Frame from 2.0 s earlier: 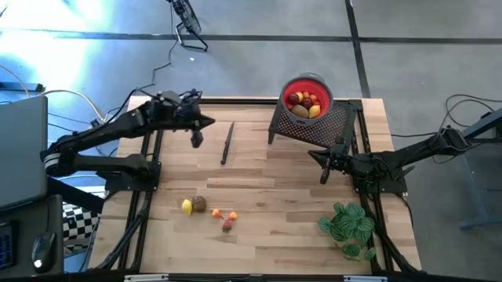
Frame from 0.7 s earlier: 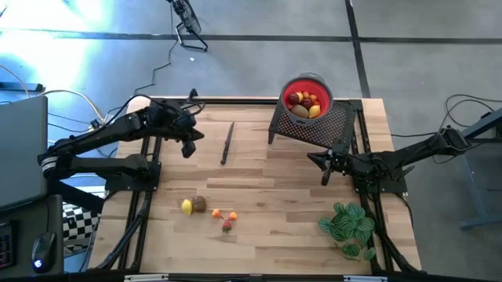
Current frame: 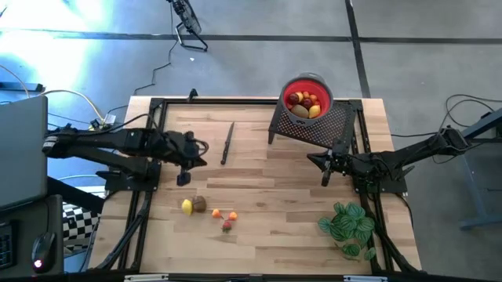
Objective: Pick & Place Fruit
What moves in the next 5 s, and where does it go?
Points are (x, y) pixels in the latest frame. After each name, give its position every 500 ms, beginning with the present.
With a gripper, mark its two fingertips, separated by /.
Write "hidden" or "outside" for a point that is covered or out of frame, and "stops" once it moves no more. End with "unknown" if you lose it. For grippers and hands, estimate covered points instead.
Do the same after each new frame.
robot's left gripper: (206, 163)/(206, 163) (207, 167)/(207, 169) (215, 166)/(212, 181) (221, 183)/(214, 198) (219, 196)/(213, 210) (220, 205)/(214, 219) stops

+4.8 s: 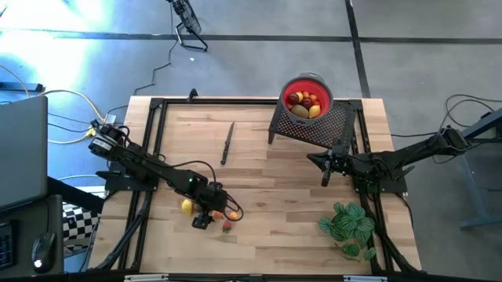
orange cherry: (217, 215) (217, 215) (217, 215) (217, 215) (217, 215) (219, 213) (222, 204) (239, 172) (255, 140) (270, 113) (280, 105)
robot's left gripper: (219, 208)/(214, 221) (219, 209)/(215, 220) (218, 210)/(215, 219) (218, 211)/(215, 218) (217, 212)/(215, 219) (219, 209)/(217, 216) (224, 198)/(222, 205) (241, 178)/(240, 185) (262, 142)/(262, 150) (267, 107)/(269, 114) (277, 102)/(278, 109)

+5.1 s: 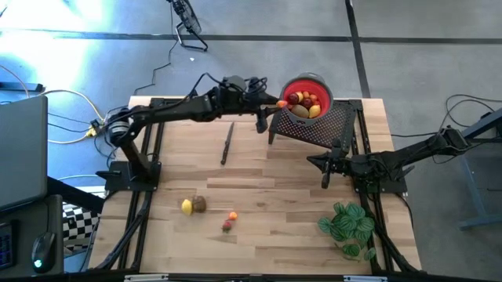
orange cherry: (282, 103) (287, 102) (293, 100) (296, 101) (296, 104) (295, 105) (293, 106) stops
robot's left gripper: (280, 99)/(282, 106) (293, 90)/(295, 97) (295, 97)/(297, 103) (293, 99)/(295, 105) (294, 102)/(296, 108) (296, 99)/(298, 106) (296, 97)/(299, 106) (298, 95)/(300, 101) (299, 98)/(299, 99) (301, 108)/(301, 108) (293, 122)/(293, 122)

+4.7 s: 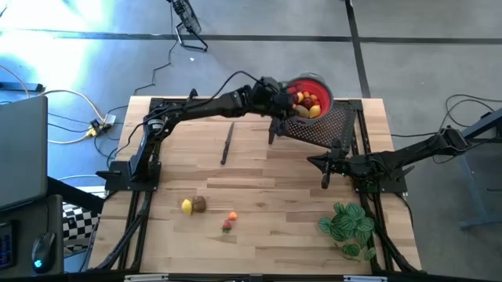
robot's left gripper: (298, 114)/(298, 114) (284, 127)/(284, 127) (257, 143)/(257, 143) (243, 167)/(243, 167) (233, 183)/(233, 183) (234, 190)/(234, 190) (236, 199)/(236, 199) (236, 209)/(236, 209) (228, 228)/(228, 228) (224, 231)/(225, 232) (217, 229)/(224, 233)

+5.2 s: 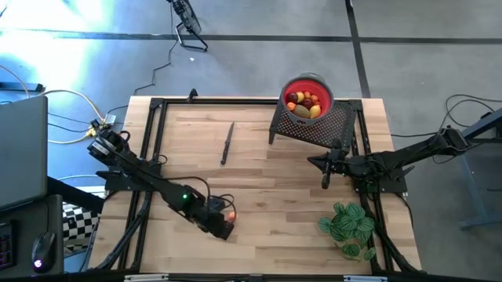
red strawberry: hidden hidden hidden hidden hidden hidden hidden (245, 219) (264, 206) (271, 183) (276, 152)
robot's left gripper: (218, 231)/(225, 234) (222, 235)/(229, 238) (221, 232)/(229, 235) (222, 232)/(228, 235) (224, 233)/(226, 234) (224, 234)/(224, 234) (227, 236)/(227, 236) (243, 231)/(243, 231) (259, 213)/(259, 213) (267, 190)/(267, 190) (272, 159)/(272, 159)

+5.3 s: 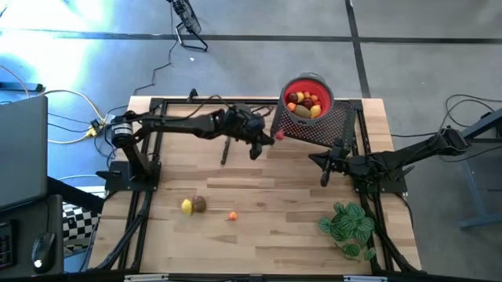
red strawberry: (279, 135) (279, 118) (279, 108) (284, 103) (293, 97) (303, 93) (302, 95) (300, 99) (302, 102) stops
robot's left gripper: (274, 142)/(274, 142) (276, 123)/(276, 123) (275, 115)/(275, 115) (278, 109)/(278, 109) (289, 100)/(289, 100) (300, 95)/(300, 95) (295, 103)/(295, 103) (295, 104)/(295, 104) (295, 107)/(295, 107) stops

